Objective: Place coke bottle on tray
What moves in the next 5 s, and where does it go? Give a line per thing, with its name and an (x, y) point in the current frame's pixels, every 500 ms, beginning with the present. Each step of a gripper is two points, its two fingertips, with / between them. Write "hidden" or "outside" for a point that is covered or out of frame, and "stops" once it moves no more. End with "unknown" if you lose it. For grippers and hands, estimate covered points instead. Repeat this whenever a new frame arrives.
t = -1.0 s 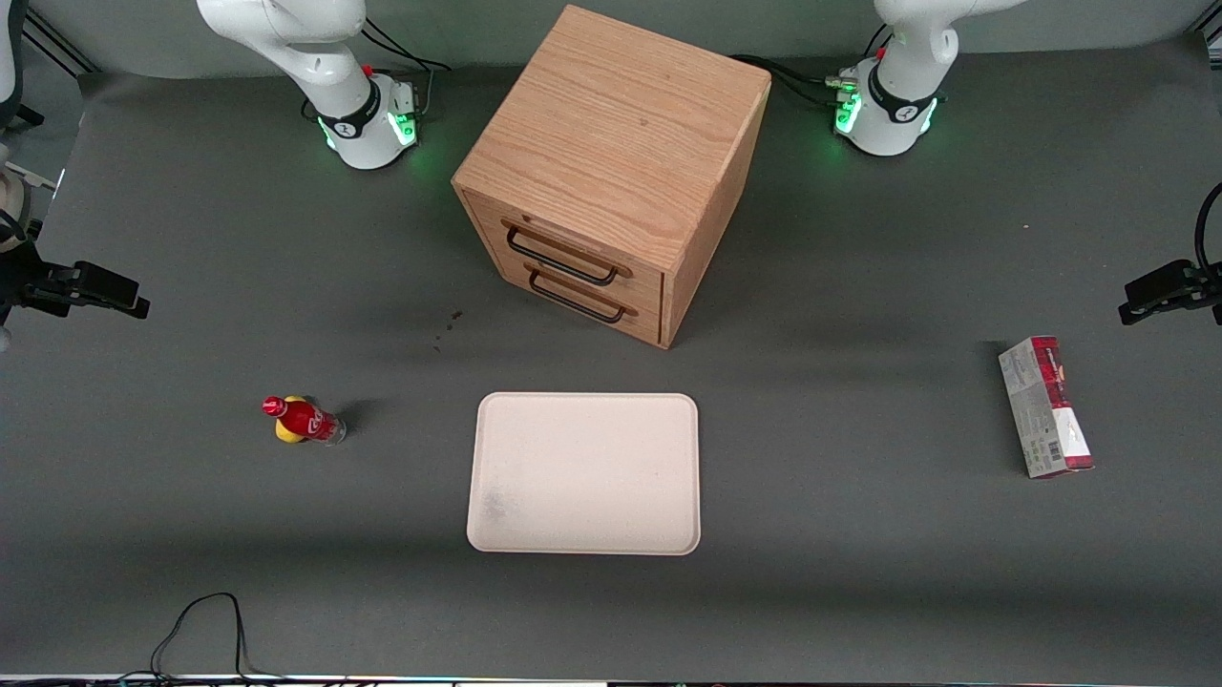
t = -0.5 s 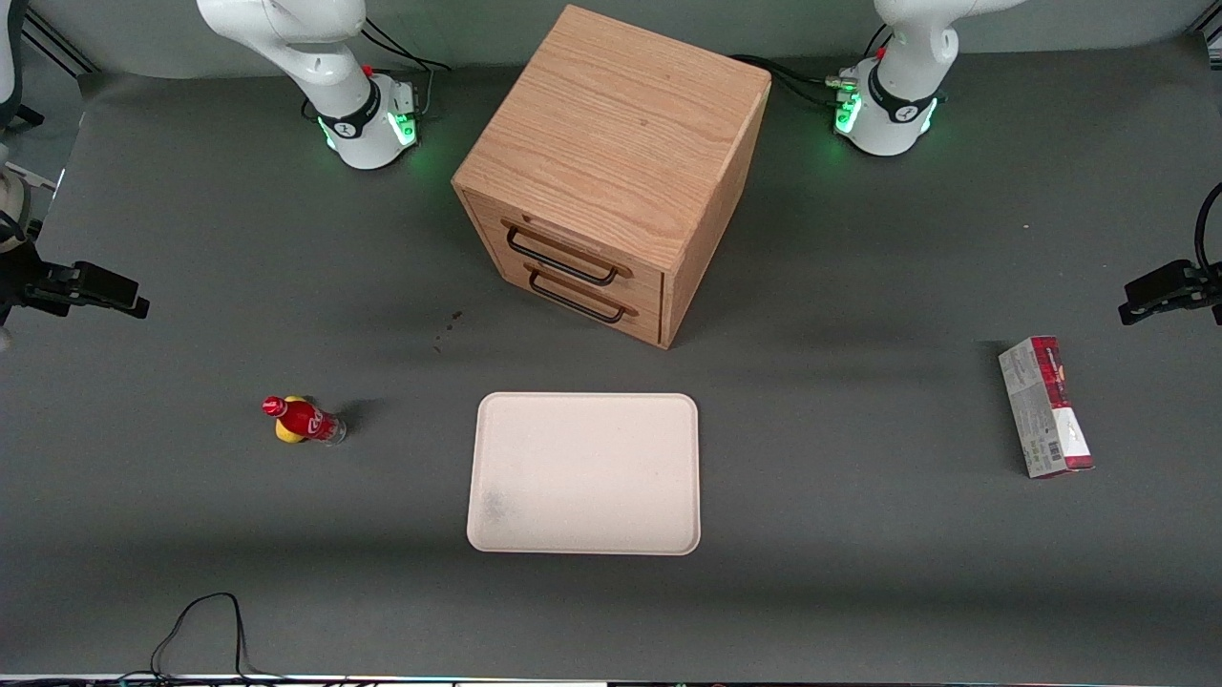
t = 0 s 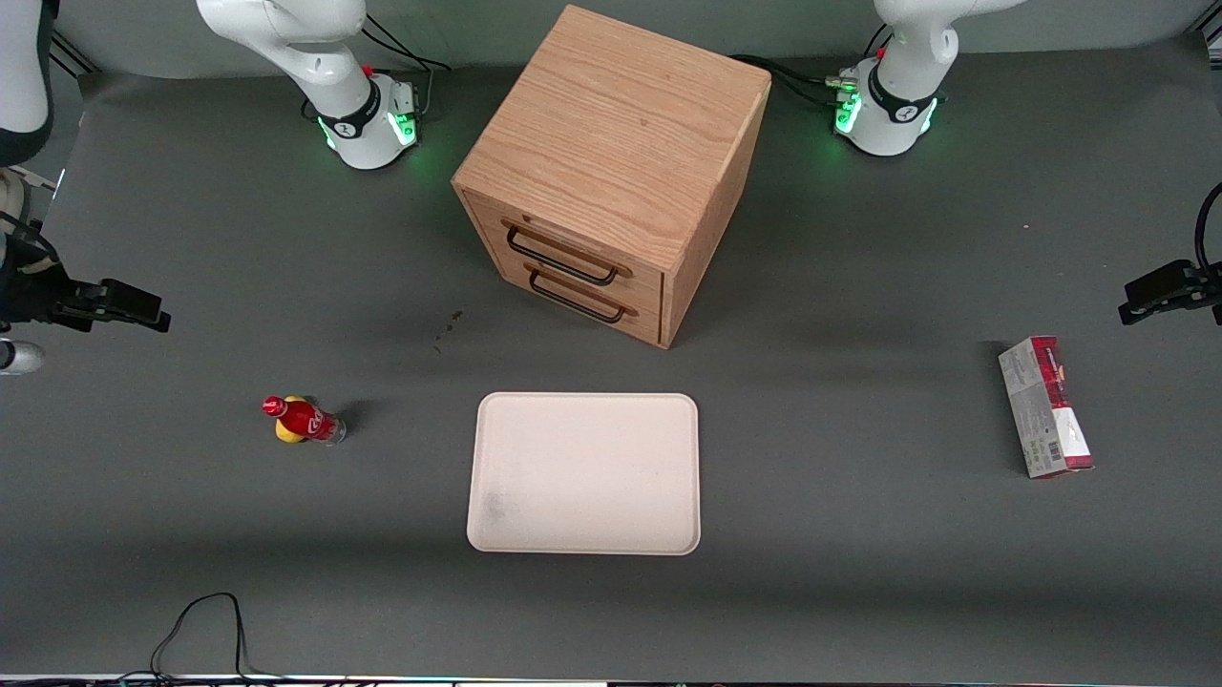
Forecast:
red coke bottle: (305, 420) (305, 420) (305, 420) (305, 420) (305, 420) (305, 420) (312, 420) (292, 414) (231, 367) (222, 344) (281, 366)
gripper: (94, 324)/(164, 324) (125, 346)/(194, 345) (195, 386)/(255, 385) (241, 414)/(296, 413) (257, 412)/(310, 410) (260, 413)/(304, 412) (276, 413)/(294, 413) (254, 411)/(273, 410) (179, 364)/(201, 362) (130, 318)/(155, 315) (258, 363)/(283, 355)

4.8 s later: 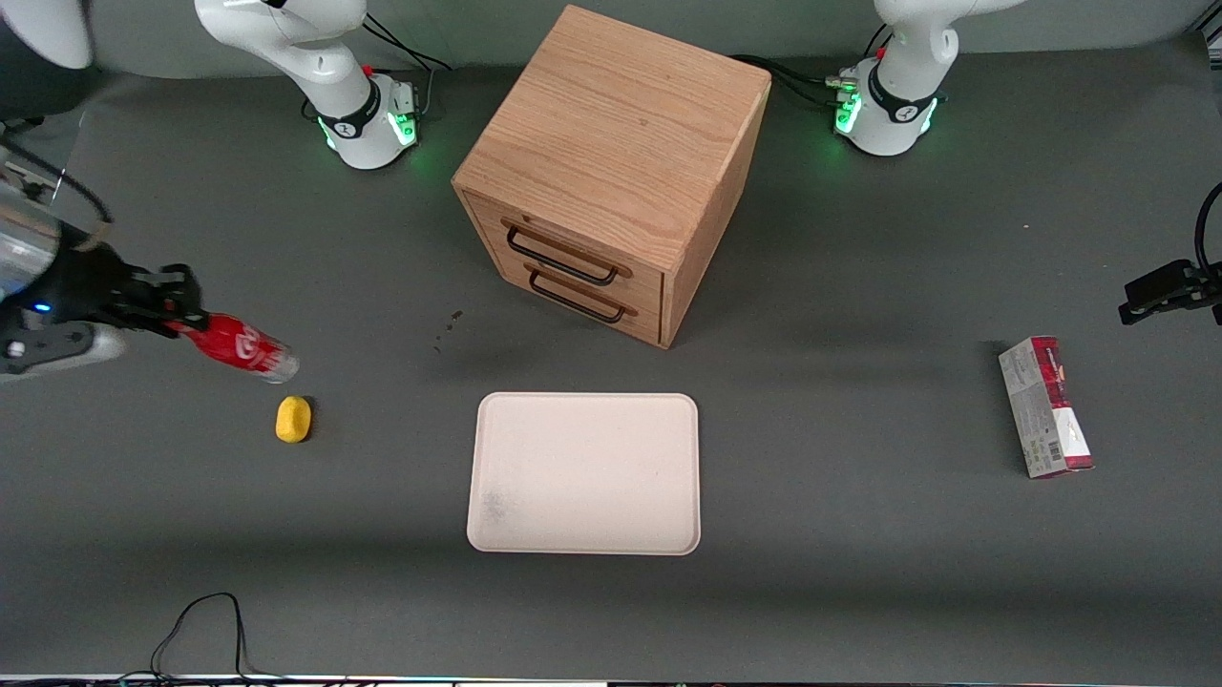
red coke bottle: (237, 343) (326, 389) (416, 434) (475, 470) (491, 494) stops
gripper: (177, 329)/(202, 323) (344, 406)/(368, 396) (419, 433)/(441, 422) (448, 473)/(468, 463) (466, 490)/(485, 481) (465, 497)/(494, 484) (420, 472)/(482, 446) (285, 377)/(361, 354) (153, 347)/(230, 337) (102, 325)/(173, 319) (80, 293)/(152, 290)

